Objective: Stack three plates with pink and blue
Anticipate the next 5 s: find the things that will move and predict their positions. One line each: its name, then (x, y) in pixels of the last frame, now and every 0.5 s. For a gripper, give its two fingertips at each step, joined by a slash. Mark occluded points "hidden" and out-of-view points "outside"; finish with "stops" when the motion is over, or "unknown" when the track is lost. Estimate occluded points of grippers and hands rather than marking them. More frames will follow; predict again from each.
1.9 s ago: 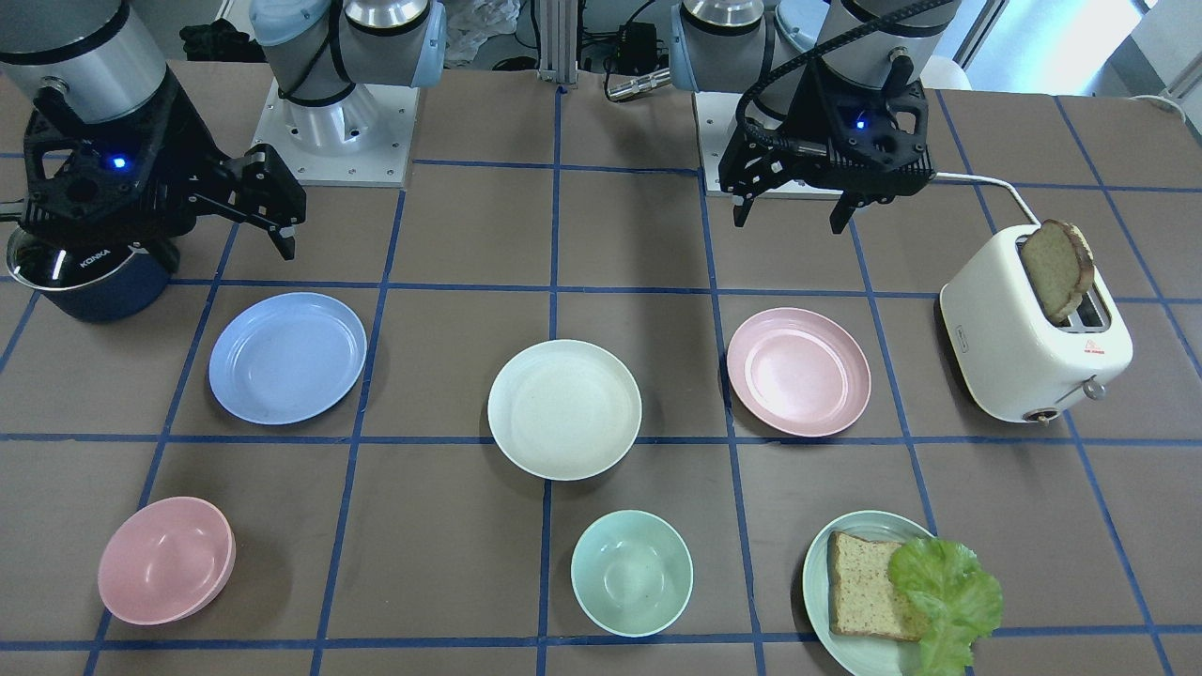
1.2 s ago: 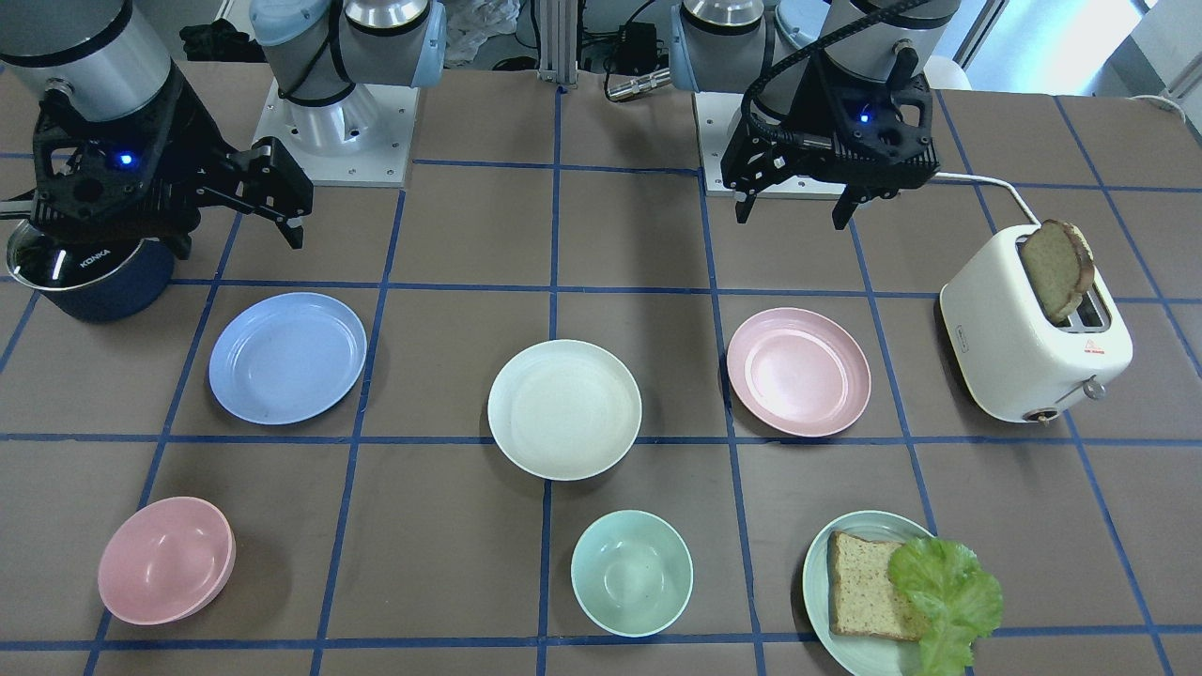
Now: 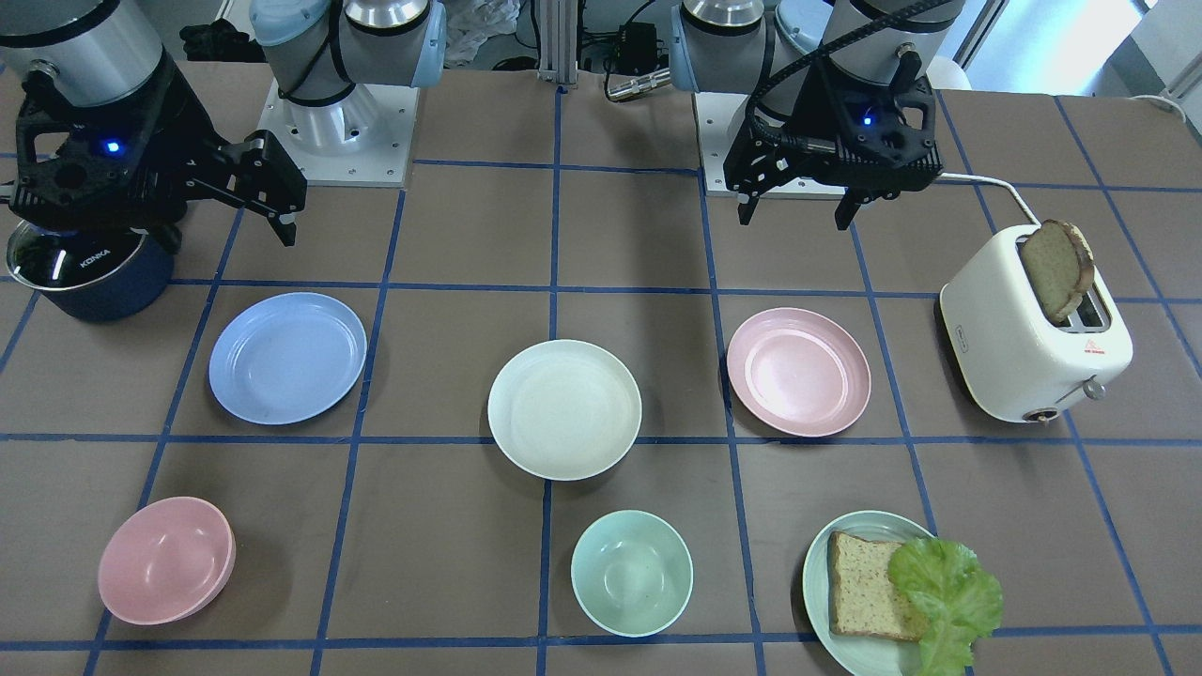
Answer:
pink plate: (798, 372) (798, 372) (798, 372) (798, 372) (798, 372) (793, 373) (788, 374) (778, 377) (733, 385) (636, 390) (586, 395)
robot's left gripper: (836, 221)/(747, 217) (819, 236)/(736, 232) (773, 301)/(705, 298) (764, 338)/(701, 336) (751, 352)/(706, 349) (730, 356)/(724, 355) (728, 361)/(722, 360) (701, 367)/(698, 367) (651, 371)/(648, 370) (571, 370)/(567, 370) (514, 374)/(511, 373)
robot's right gripper: (285, 238)/(180, 246) (281, 223)/(177, 228) (290, 221)/(188, 228) (254, 236)/(155, 247) (231, 264)/(141, 275) (223, 293)/(139, 305) (213, 317)/(138, 329) (218, 333)/(154, 342) (218, 341)/(162, 347) (220, 351)/(172, 353) (224, 362)/(181, 363)

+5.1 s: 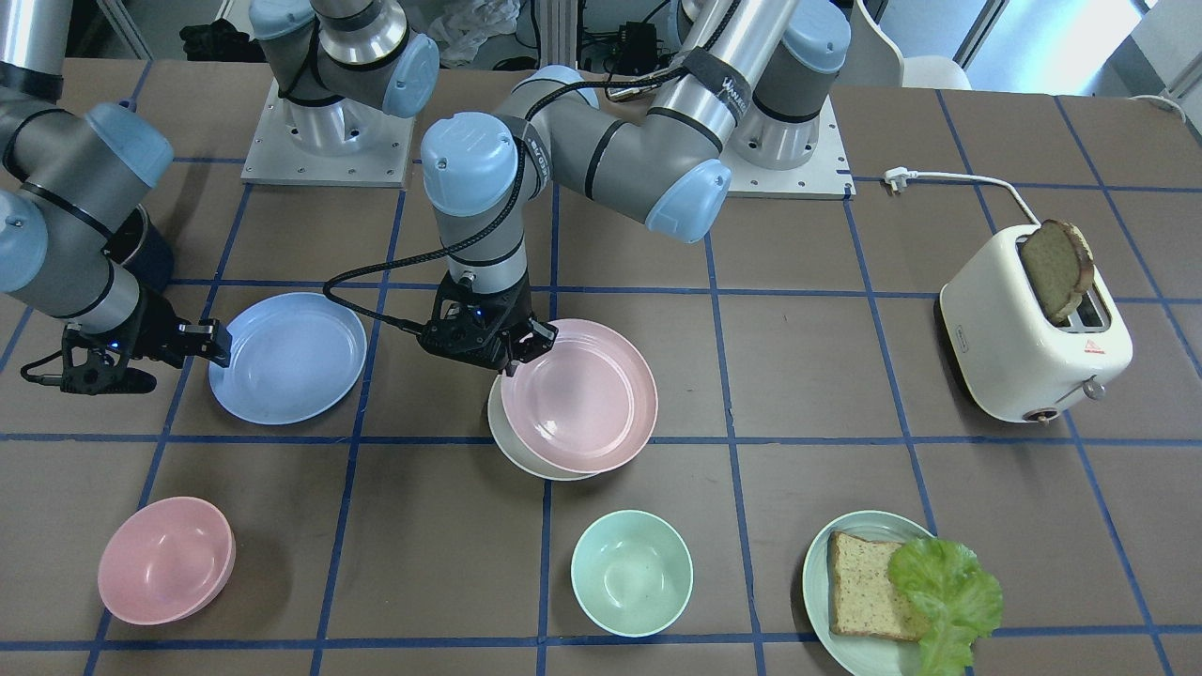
blue plate: (287, 357) (287, 357) (287, 357) (284, 362) (278, 372) (282, 377) (291, 378) (331, 383) (416, 392) (500, 400) (555, 405)
robot's left gripper: (510, 373)/(507, 372) (496, 364)/(493, 363) (507, 371)/(479, 363) (559, 378)/(486, 365) (675, 347)/(593, 351) (749, 282)/(660, 288) (771, 246)/(683, 249) (833, 259)/(745, 263) stops
robot's right gripper: (227, 362)/(183, 363) (240, 360)/(205, 361) (235, 363)/(209, 363) (214, 371)/(208, 371) (208, 373)/(206, 373) (198, 375)/(195, 375) (200, 372)/(197, 372) (240, 385)/(237, 386) (316, 408)/(313, 409) (422, 422)/(419, 423) (487, 414)/(485, 415)

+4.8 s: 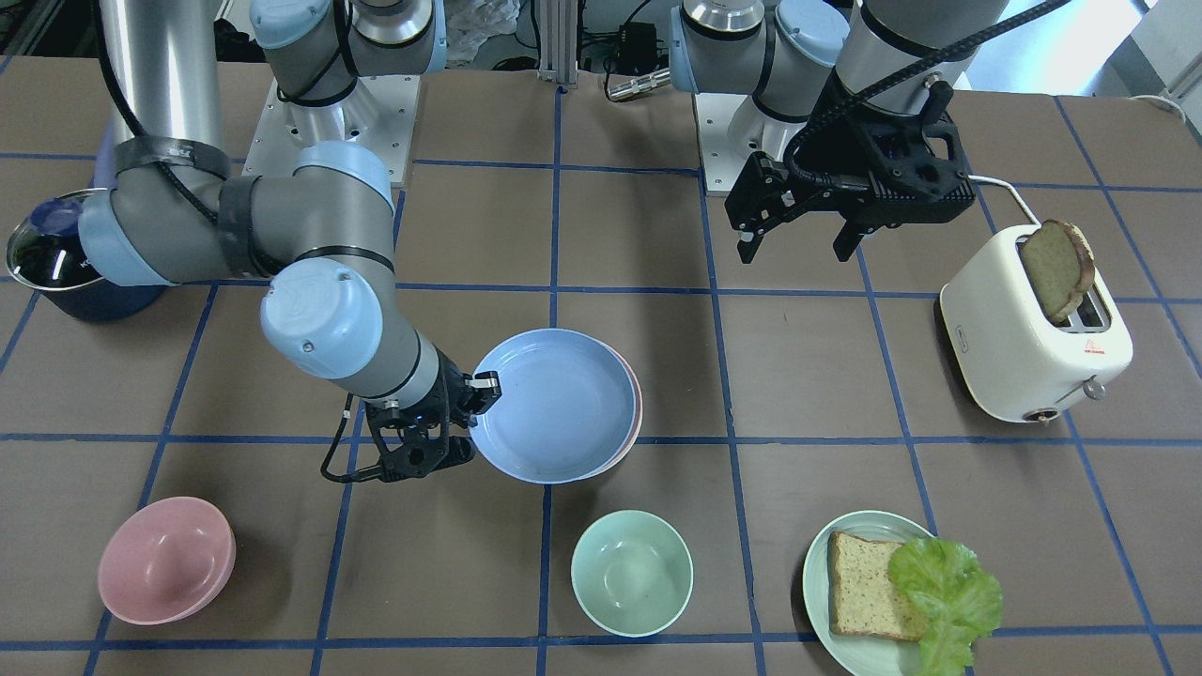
robot's left gripper: (835, 255)/(748, 257) (836, 254)/(748, 256) (836, 251)/(748, 253) (836, 250)/(748, 252) (835, 248)/(748, 250) (837, 246)/(749, 249) (837, 246)/(749, 248) (840, 244)/(752, 247) (839, 244)/(752, 246) (856, 237)/(766, 240) (857, 234)/(767, 237)
robot's right gripper: (468, 418)/(465, 419) (498, 412)/(495, 413) (494, 410)/(492, 411) (498, 411)/(488, 413) (516, 414)/(466, 424) (495, 426)/(426, 438) (419, 403)/(333, 412) (322, 321)/(226, 325) (310, 253)/(213, 257) (318, 228)/(223, 233) (335, 218)/(242, 226)

